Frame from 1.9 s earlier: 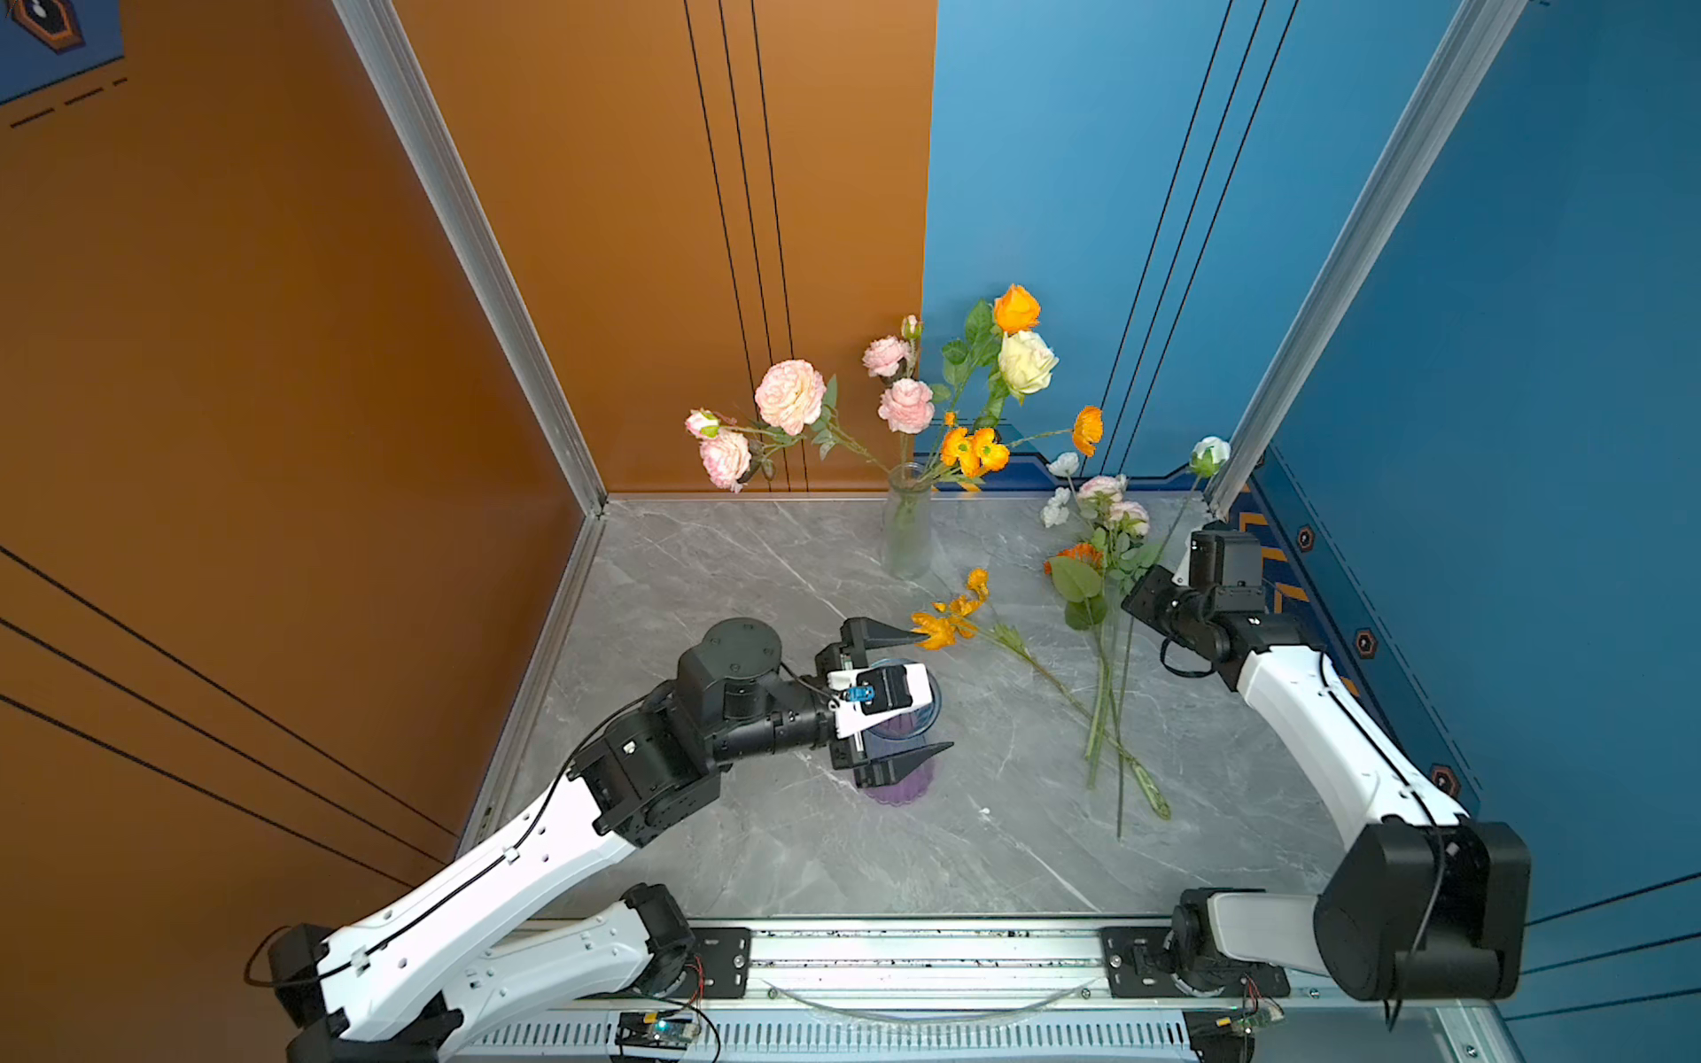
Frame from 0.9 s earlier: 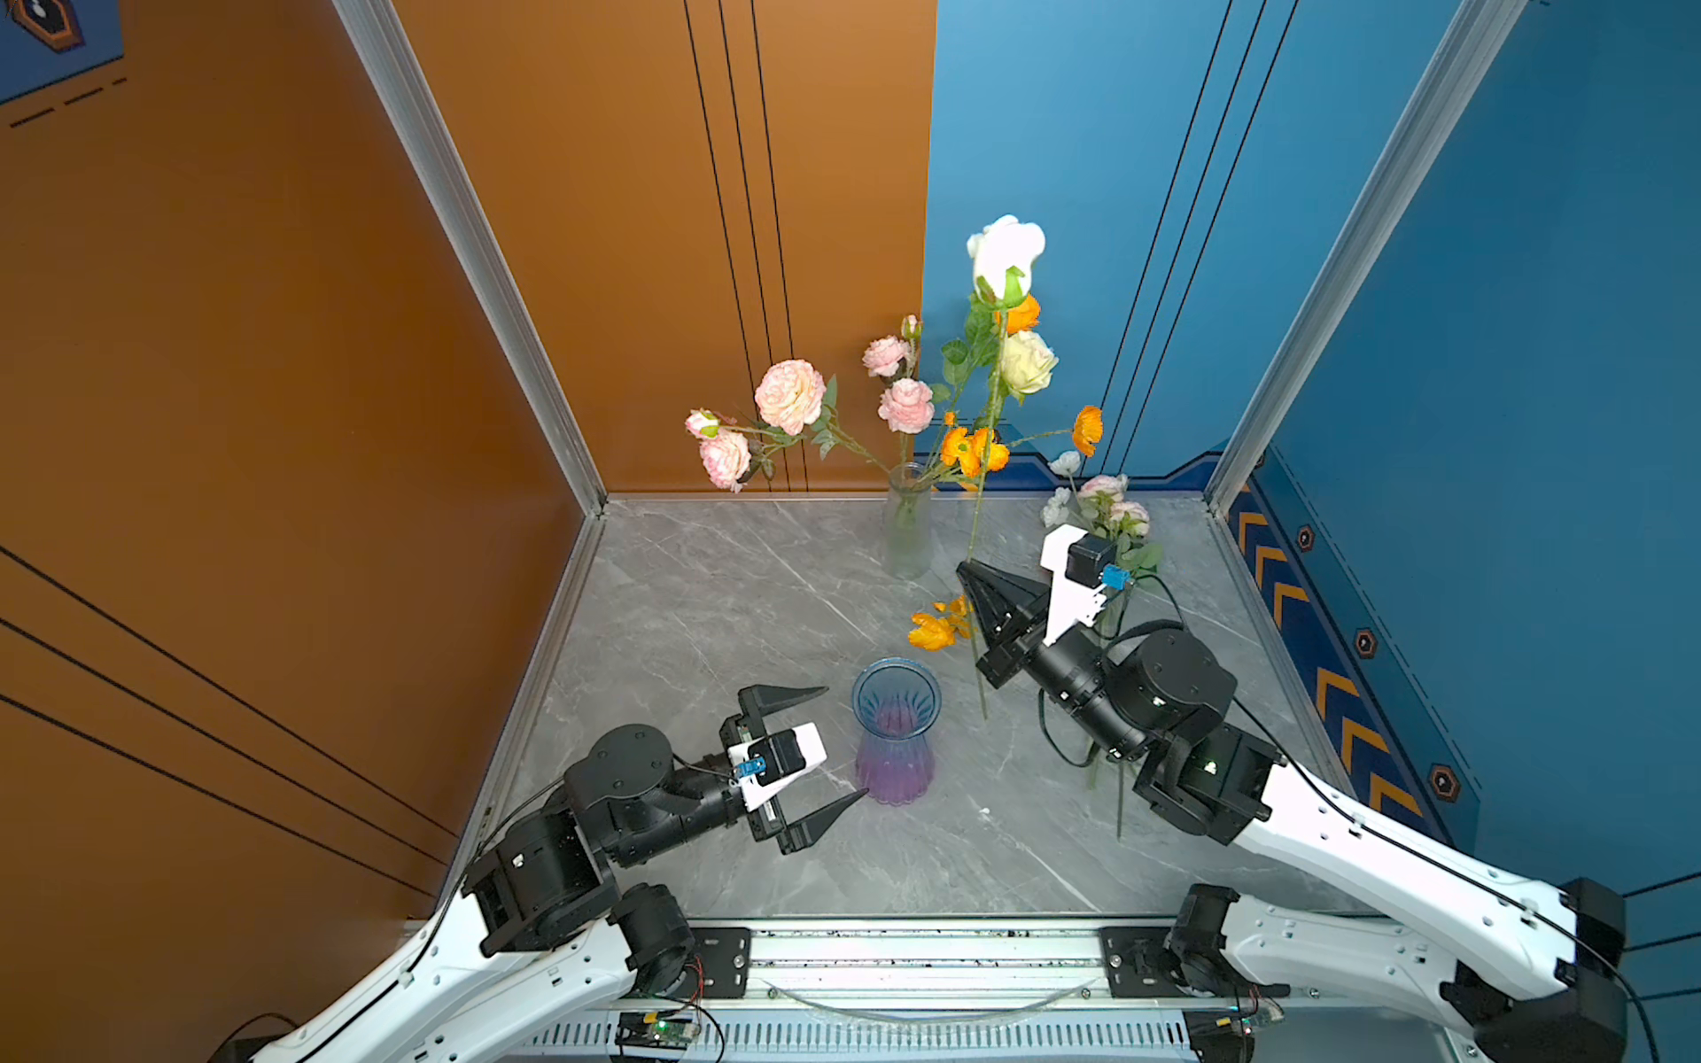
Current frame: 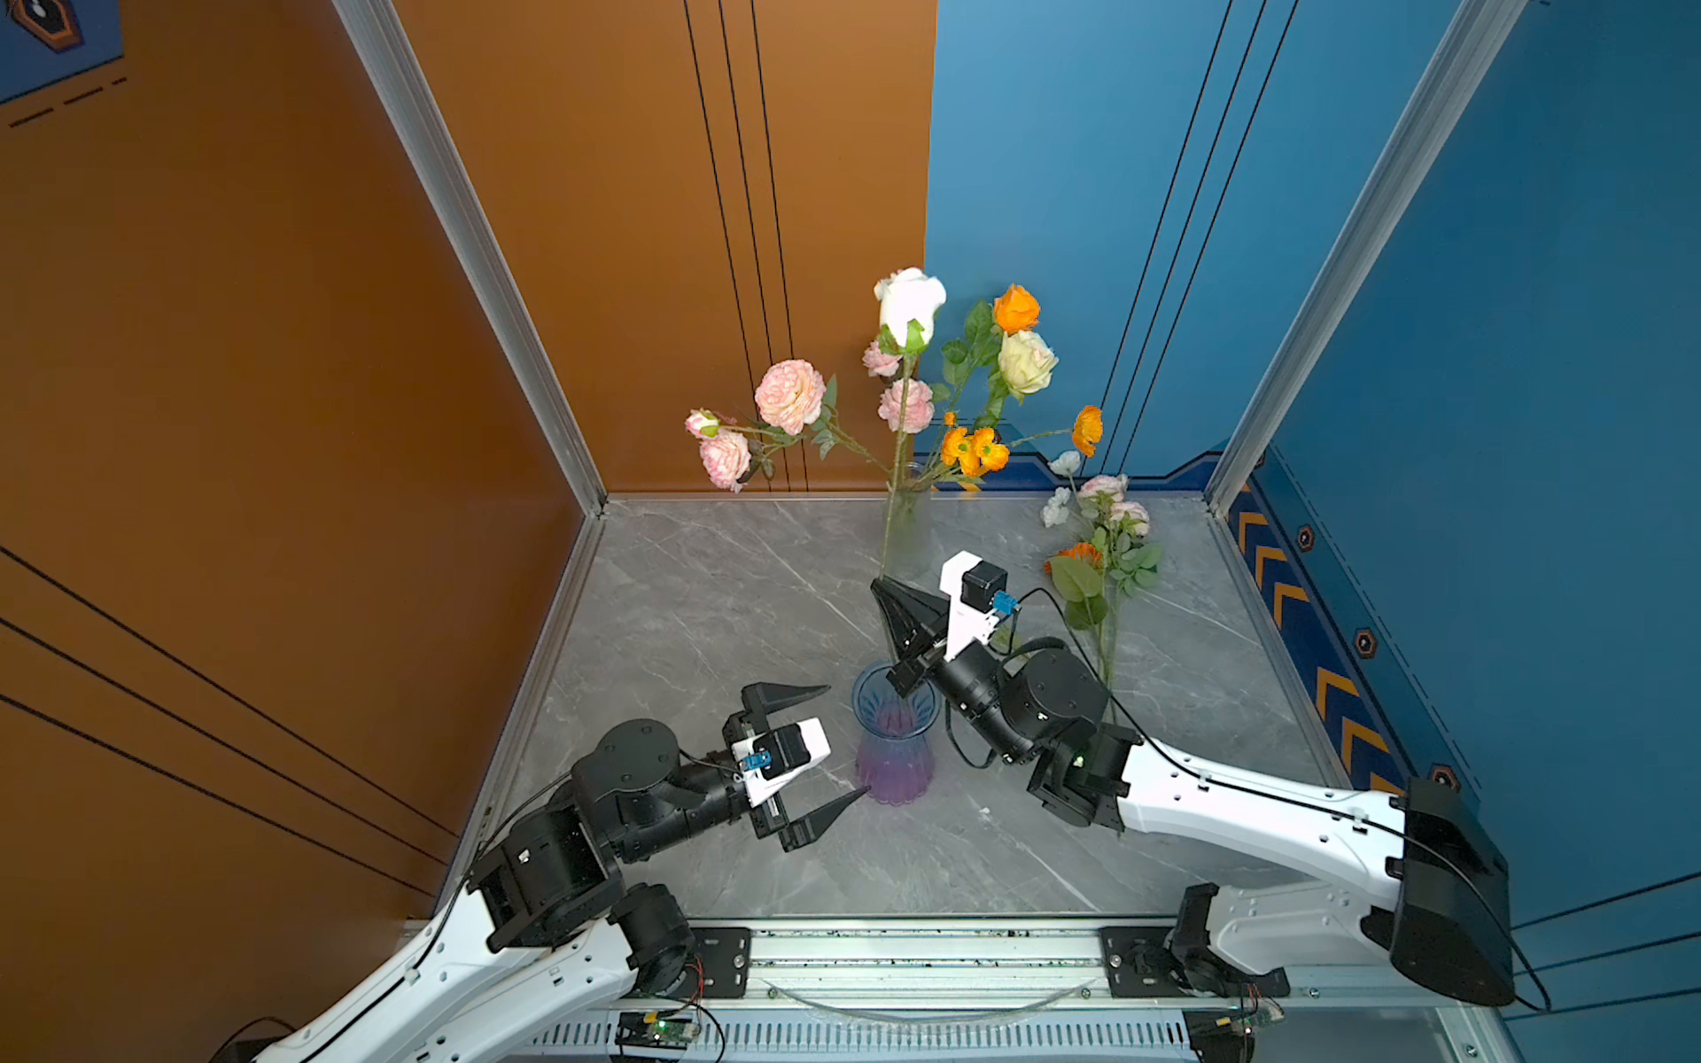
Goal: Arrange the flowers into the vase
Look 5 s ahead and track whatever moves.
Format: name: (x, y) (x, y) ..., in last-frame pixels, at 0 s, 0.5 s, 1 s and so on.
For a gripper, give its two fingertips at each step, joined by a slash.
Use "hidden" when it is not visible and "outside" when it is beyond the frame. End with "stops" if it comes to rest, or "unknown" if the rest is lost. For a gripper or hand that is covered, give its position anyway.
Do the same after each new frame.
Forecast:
white rose: (896, 478) (877, 566) (869, 603) (843, 617) stops
pink peony spray: (1111, 601) (1111, 601) (1111, 601) (1111, 601) (1111, 601) (1111, 601) (1111, 601) (1112, 601) (1116, 592) (1138, 506) (1159, 420)
robot's left gripper: (830, 690)/(867, 784) (834, 689)/(870, 781) (838, 690)/(873, 783) (846, 696)/(877, 790) (947, 660)/(967, 757) (963, 676)/(984, 764) (963, 675)/(983, 764) (963, 676)/(983, 765) (960, 672)/(979, 764) (924, 660)/(946, 760) (837, 695)/(871, 791)
robot's right gripper: (876, 583)/(878, 581) (872, 652)/(874, 651) (868, 668)/(880, 660) (900, 664)/(923, 649) (1103, 607)/(1142, 622) (1109, 640)/(1129, 650) (1111, 647)/(1124, 653) (1106, 641)/(1118, 645) (1120, 645)/(1123, 646) (1169, 613)/(1172, 614) (1108, 546)/(1111, 546)

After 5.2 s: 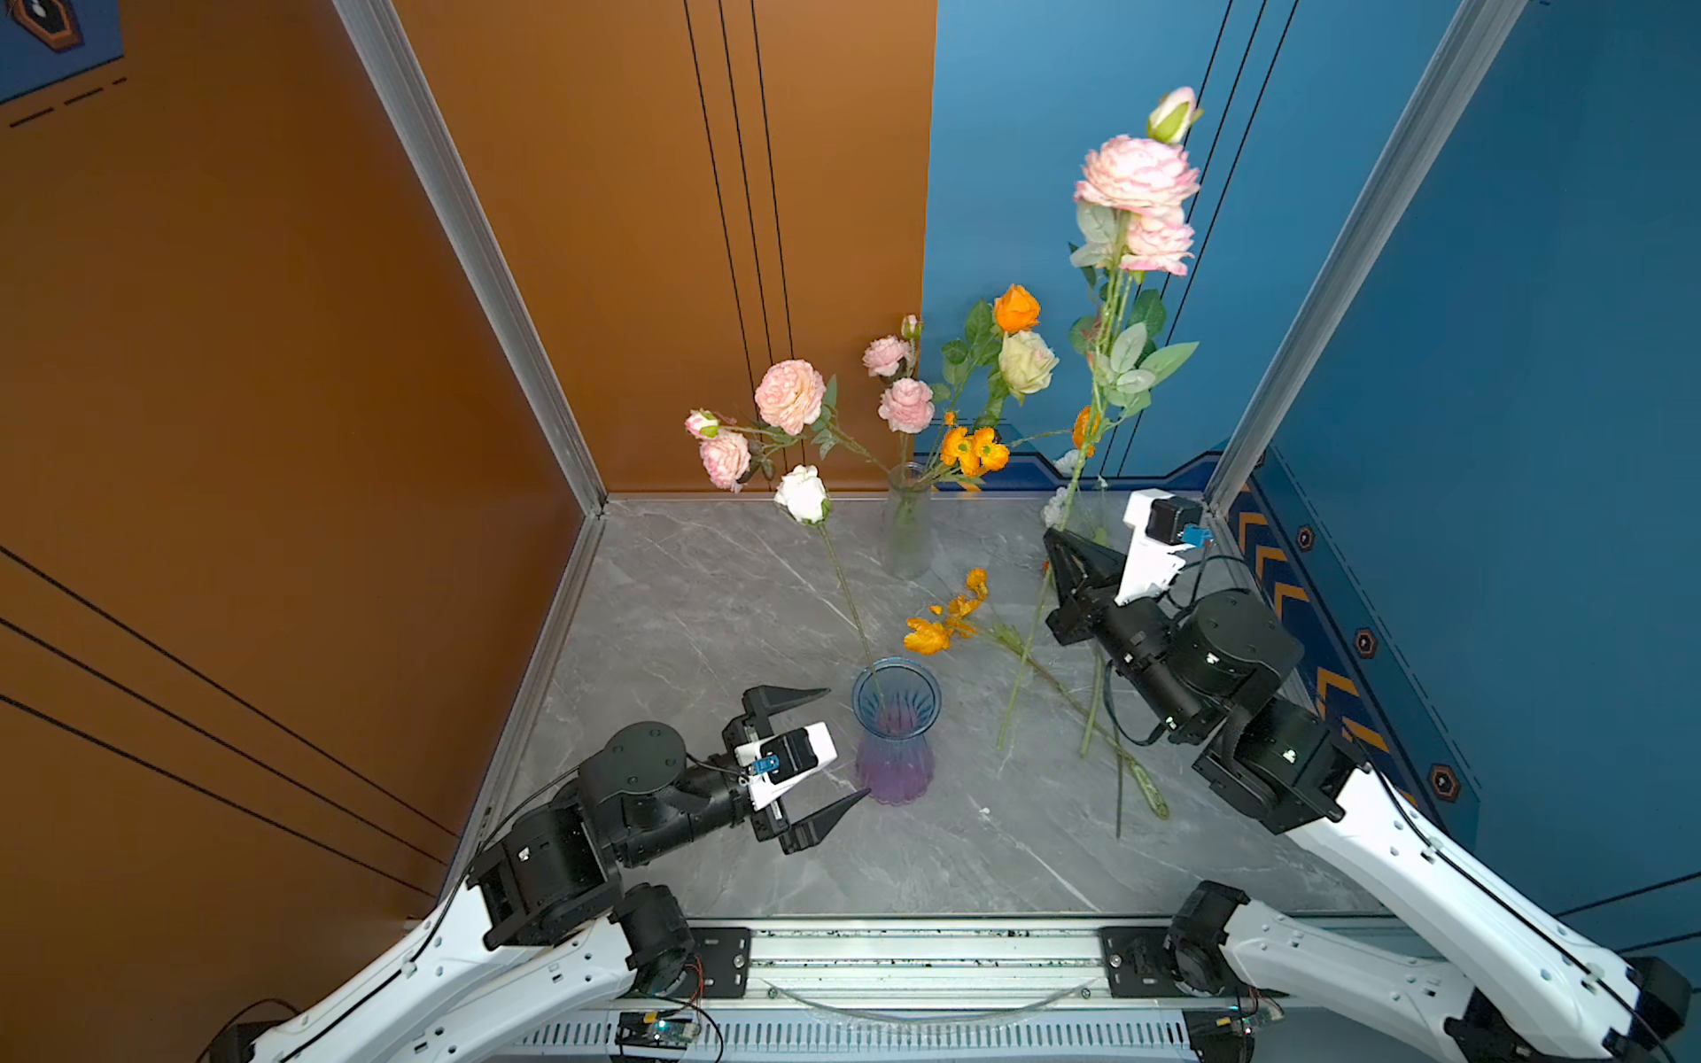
pink peony spray: (1106, 377) (1009, 339) (964, 305) (920, 380) (897, 492) (864, 520) (833, 536) stops
robot's left gripper: (830, 693)/(867, 787) (828, 688)/(866, 780) (829, 689)/(867, 780) (831, 685)/(868, 776) (835, 685)/(871, 775) (834, 685)/(871, 775) (838, 687)/(874, 778) (921, 671)/(945, 766) (975, 684)/(994, 771) stops
robot's right gripper: (1050, 533)/(1053, 533) (940, 505)/(943, 504) (915, 491)/(918, 490) (916, 527)/(919, 526) (896, 627)/(899, 625) (887, 654)/(897, 650) (890, 654)/(920, 641) (1072, 610)/(1114, 620) (1107, 654)/(1136, 664) (1086, 661)/(1108, 667) (1100, 670)/(1117, 675)

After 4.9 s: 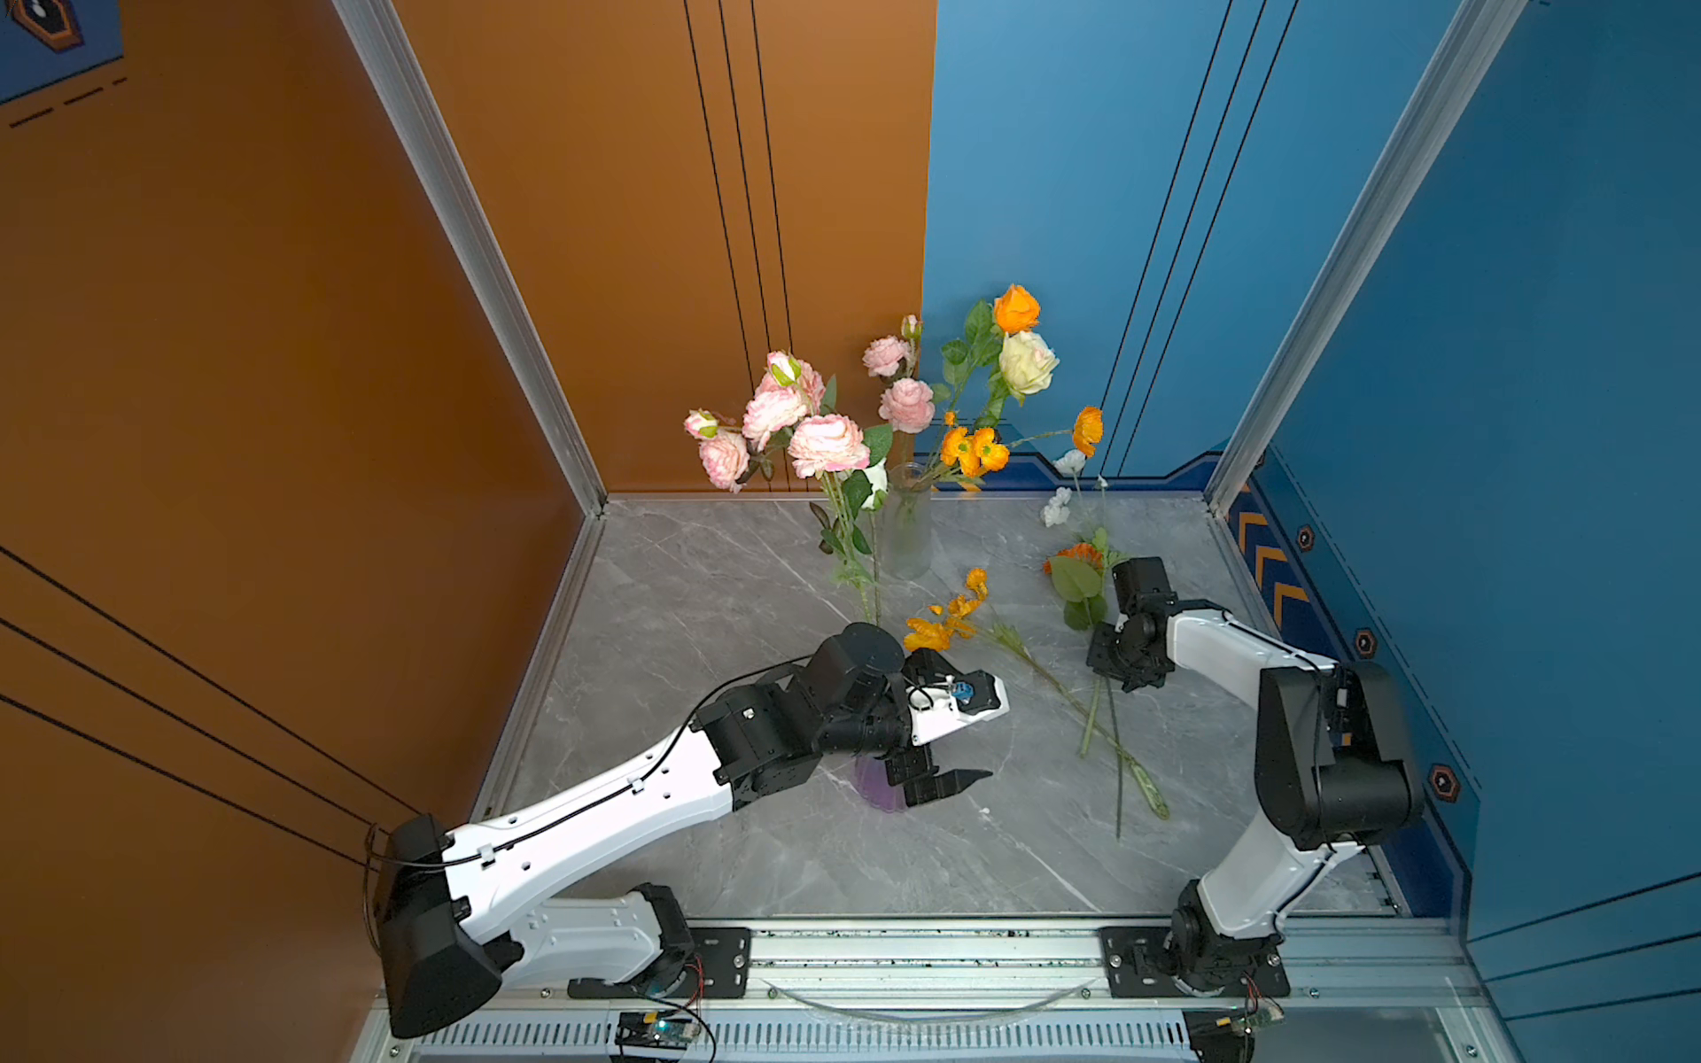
orange gerbera: (1095, 662) (1097, 662) (1093, 653) (1111, 647) (1136, 575) (1173, 520) (1176, 493) (1066, 488) (1009, 475) (1001, 485) (956, 560)
white poppy spray: (1087, 595) (1089, 595) (1101, 592) (1135, 587) stops
robot's left gripper: (968, 684)/(987, 773) (969, 685)/(987, 774) (970, 686)/(987, 776) (970, 687)/(987, 777) (970, 686)/(986, 777) (963, 686)/(978, 781) (862, 708)/(885, 811) (818, 712)/(853, 803) stops
robot's right gripper: (1100, 664)/(1118, 670) (1104, 678)/(1117, 682) (1100, 665)/(1102, 666) (1118, 648)/(1120, 648) (1140, 582)/(1142, 582) (1185, 544)/(1187, 544) (1151, 548)/(1154, 548) (991, 548)/(993, 547) (969, 543)/(972, 543) (960, 553)/(963, 553) (924, 626)/(926, 625)

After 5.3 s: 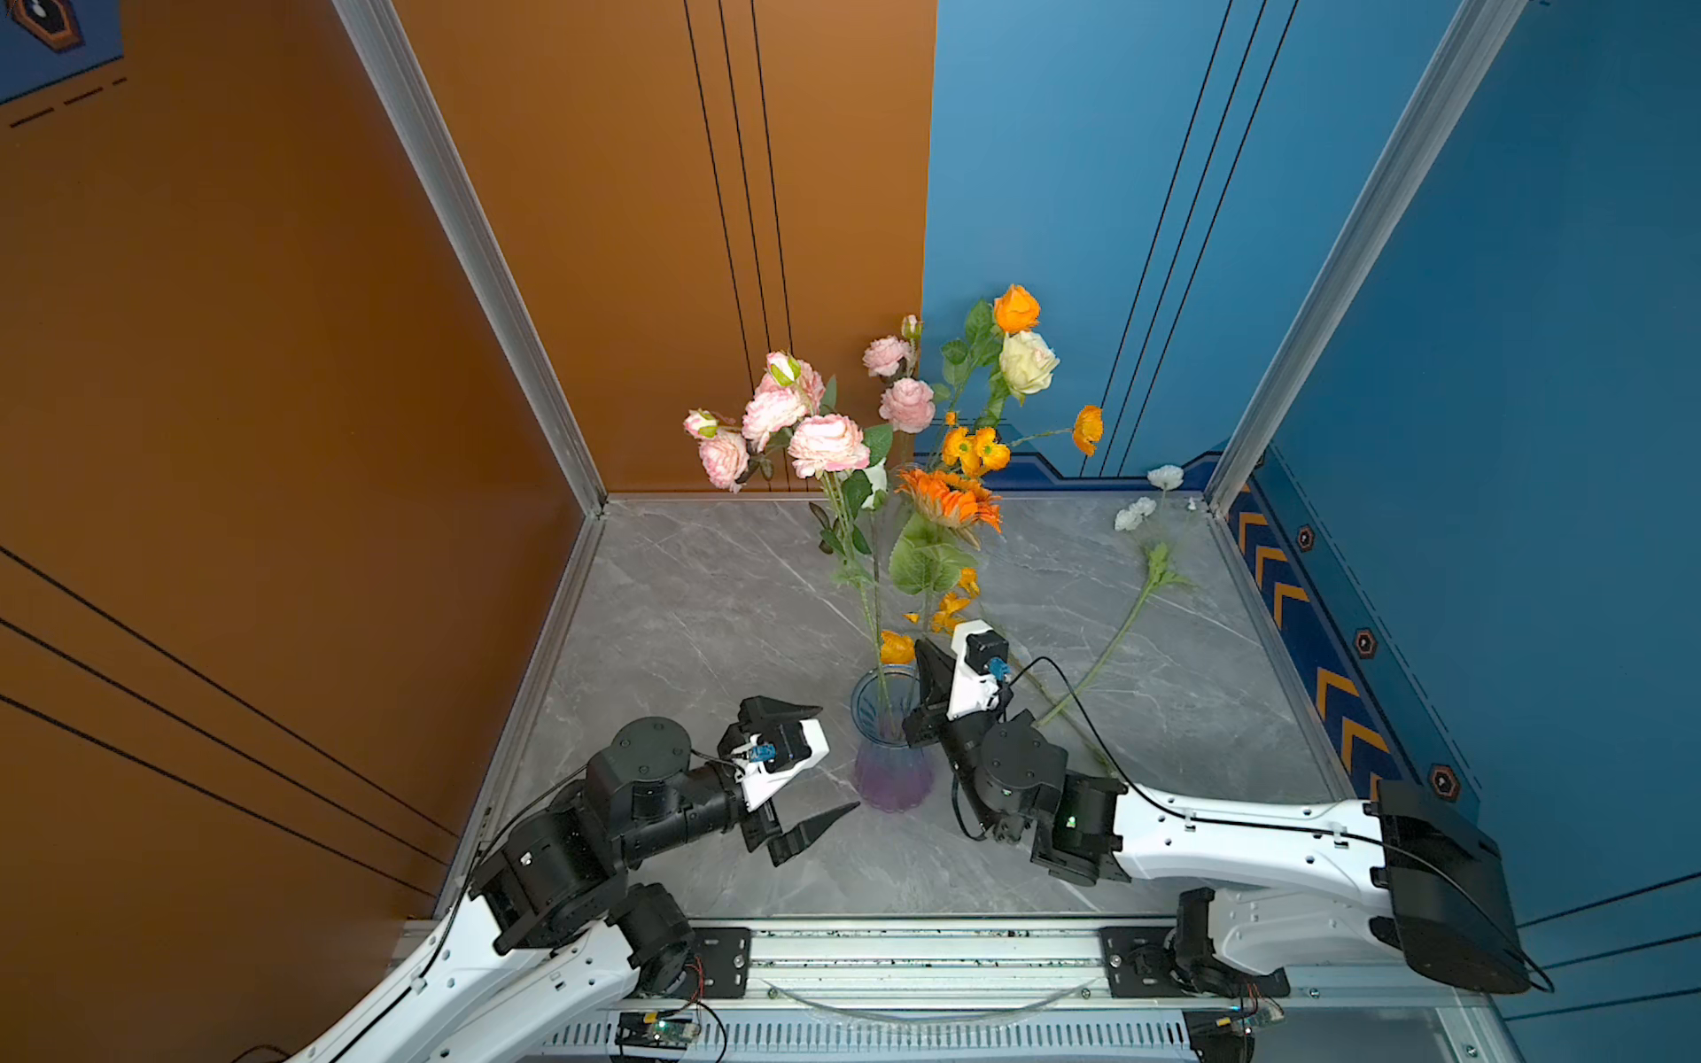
white poppy spray: (1135, 587) (1135, 587) (1135, 587) (1135, 587) (1135, 587) (1135, 587) (1135, 587) (1129, 587) (1125, 550) (1214, 490) (1127, 434)
robot's left gripper: (822, 712)/(856, 801) (823, 712)/(857, 802) (856, 698)/(884, 790) (918, 662)/(932, 761) (947, 723)/(949, 825) (949, 728)/(950, 829) (946, 725)/(947, 824) (940, 723)/(942, 824) (928, 706)/(934, 807) (914, 700)/(923, 803) (846, 712)/(872, 814)
robot's right gripper: (919, 644)/(922, 643) (917, 659)/(934, 655) (938, 663)/(985, 653) (1028, 669)/(1077, 667) (1138, 674)/(1174, 699) (1110, 643)/(1132, 659) (1099, 647)/(1119, 660) (1105, 643)/(1109, 645) (1102, 645)/(1103, 646) (1161, 601)/(1163, 603) (1144, 602)/(1146, 602)

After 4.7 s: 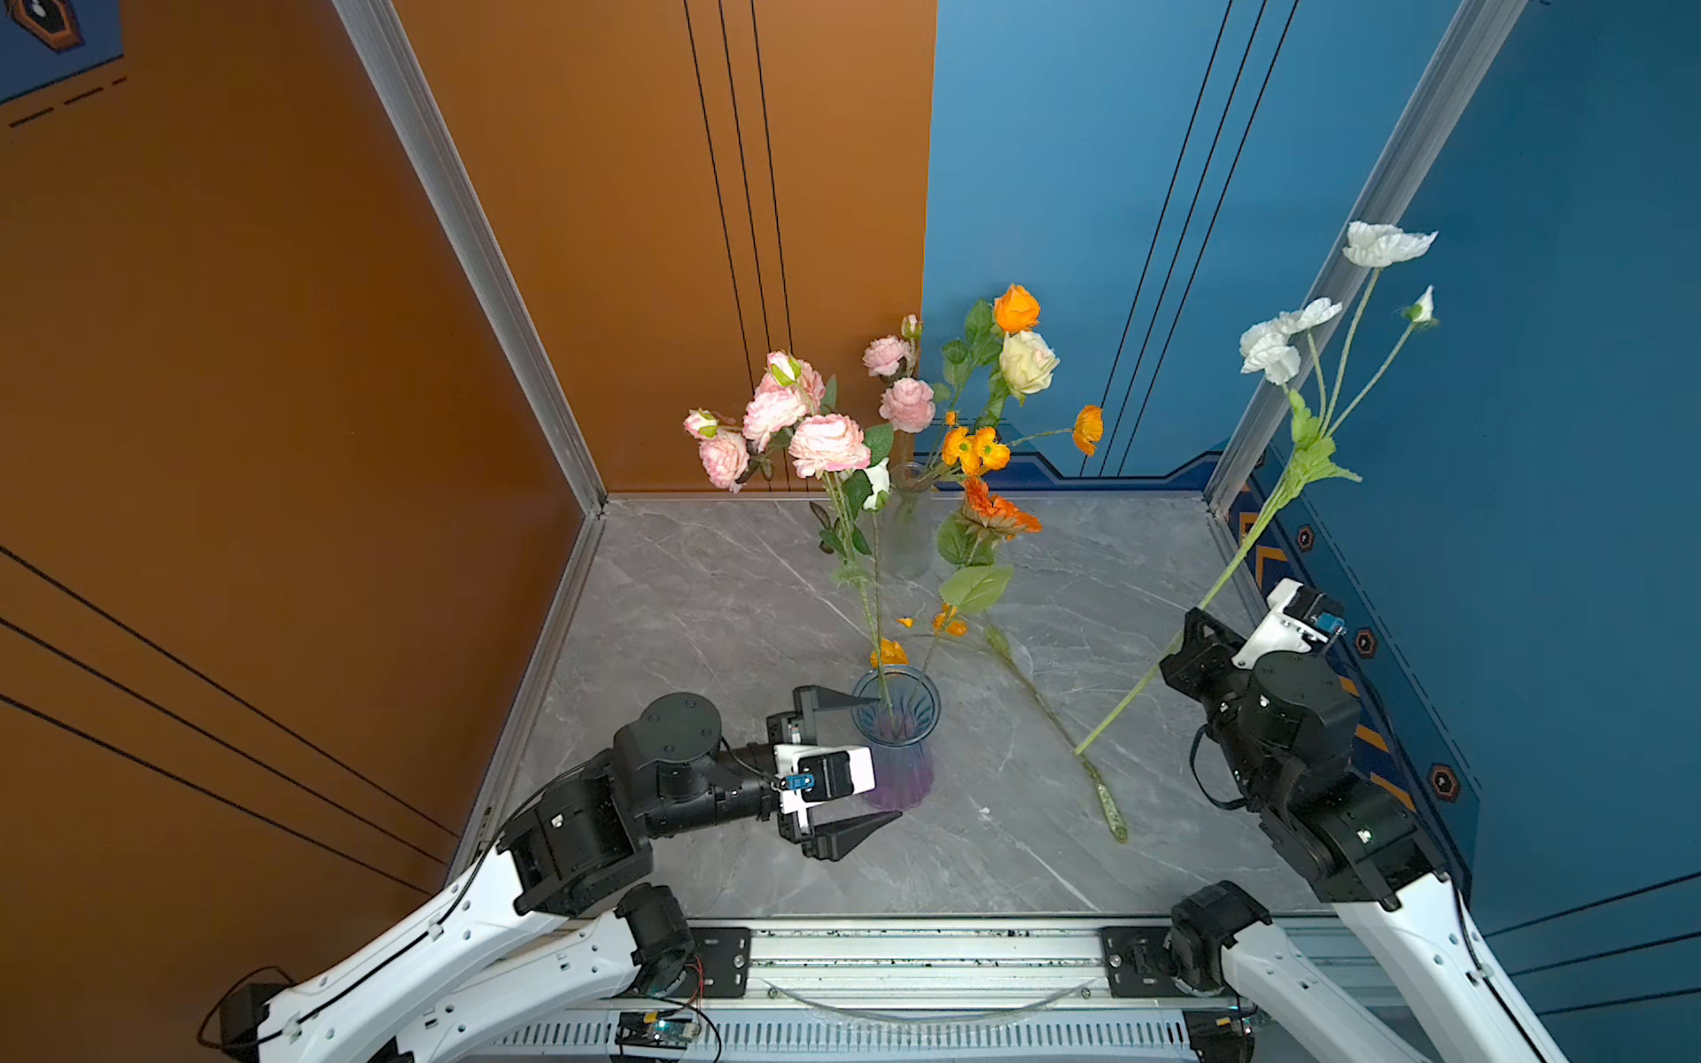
white poppy spray: (1278, 465) (995, 406) (807, 406) (745, 527) (728, 598) (721, 628) (739, 604) (749, 589) (743, 595) stops
robot's left gripper: (881, 703)/(898, 809) (838, 715)/(868, 813) (834, 713)/(865, 808) (834, 714)/(865, 809) (842, 719)/(870, 815) (845, 721)/(872, 818) (859, 729)/(881, 827) (896, 686)/(917, 783) (926, 717)/(935, 813) stops
robot's right gripper: (1190, 614)/(1192, 615) (1034, 587)/(1037, 586) (900, 571)/(903, 569) (866, 628)/(868, 626) (857, 683)/(859, 681) (858, 686)/(861, 681) (873, 685)/(885, 667) (981, 663)/(1026, 634) (1083, 697)/(1123, 697) (1054, 728)/(1080, 727) (1046, 730)/(1065, 729)

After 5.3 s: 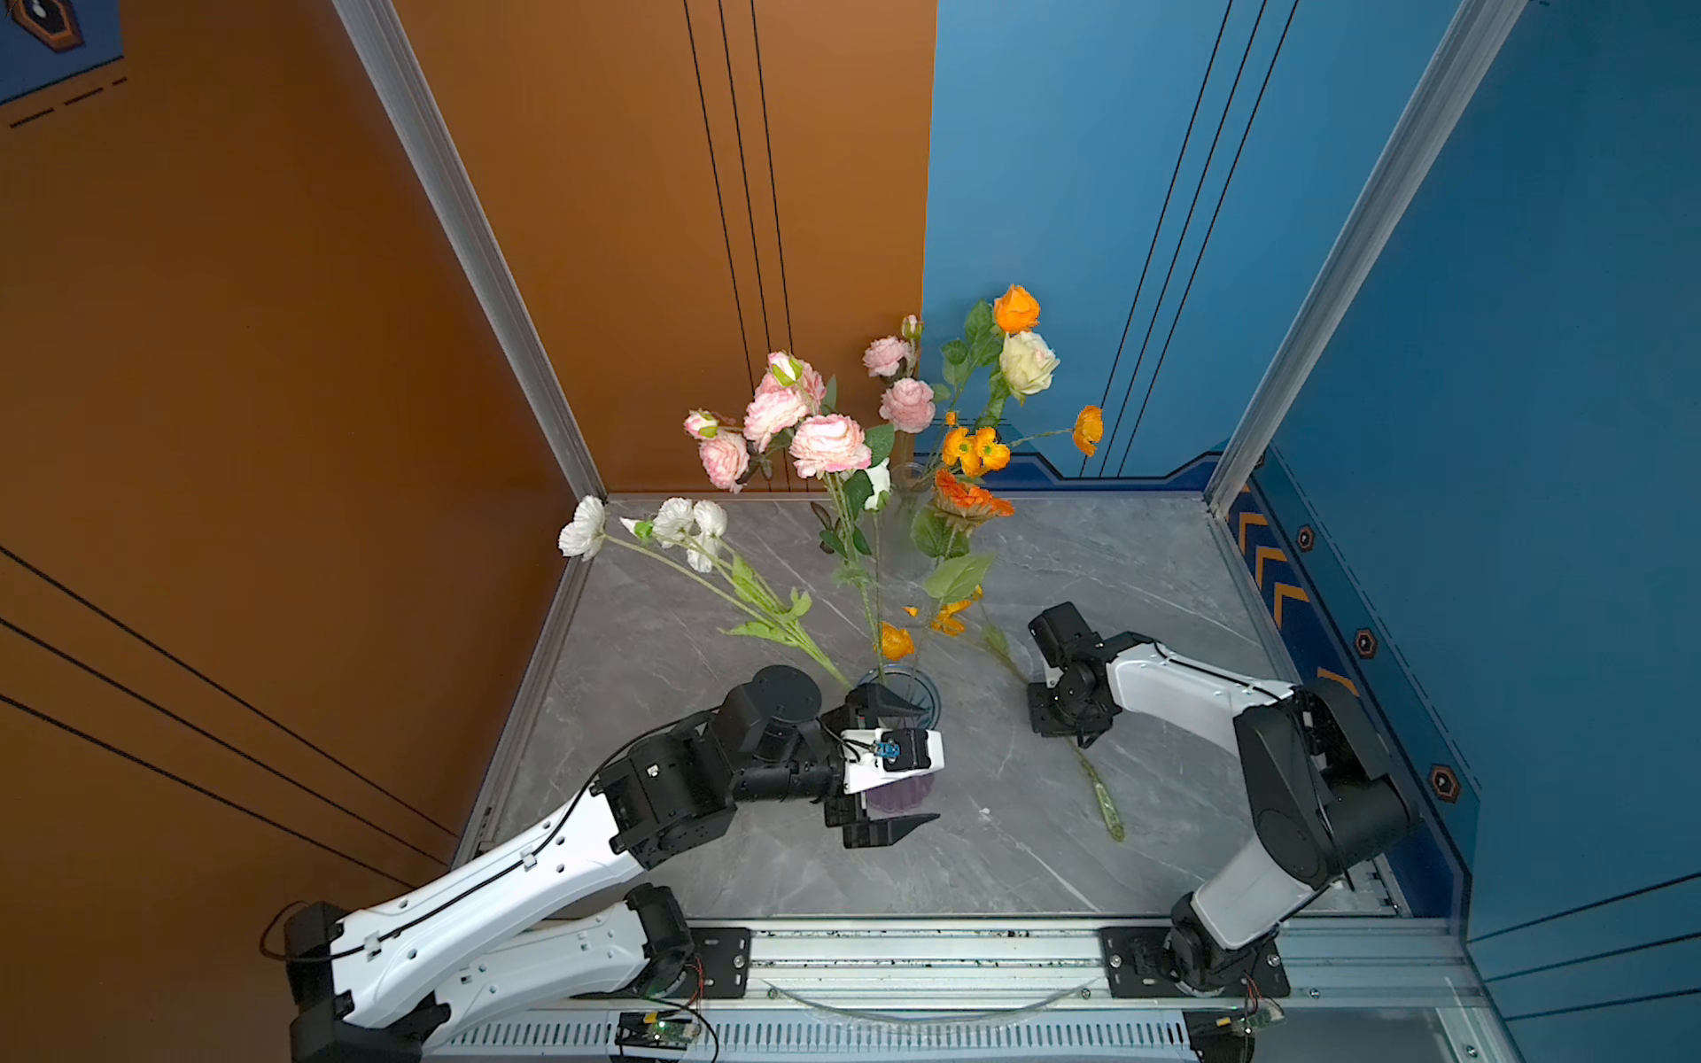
yellow-orange poppy spray: (1005, 686) (1015, 661) (1103, 601) (1163, 543) (1042, 493) (978, 528) (944, 572) (925, 591) (898, 634) (887, 631) (877, 625)
robot's left gripper: (924, 715)/(934, 813) (921, 714)/(932, 813) (908, 706)/(922, 806) (871, 705)/(897, 801) (852, 714)/(888, 804) (847, 716)/(885, 804) (849, 716)/(887, 804) (850, 718)/(887, 804) (851, 724)/(890, 806) (857, 722)/(903, 794) (856, 692)/(909, 748)
robot's right gripper: (1041, 725)/(1060, 724) (1046, 715)/(1049, 715) (1096, 691)/(1099, 692) (1135, 634)/(1137, 635) (976, 607)/(979, 605) (927, 622)/(931, 621) (930, 653)/(933, 652) (922, 661)/(935, 655) (948, 676)/(963, 670) (942, 726)/(1005, 692) (959, 748)/(1018, 710)

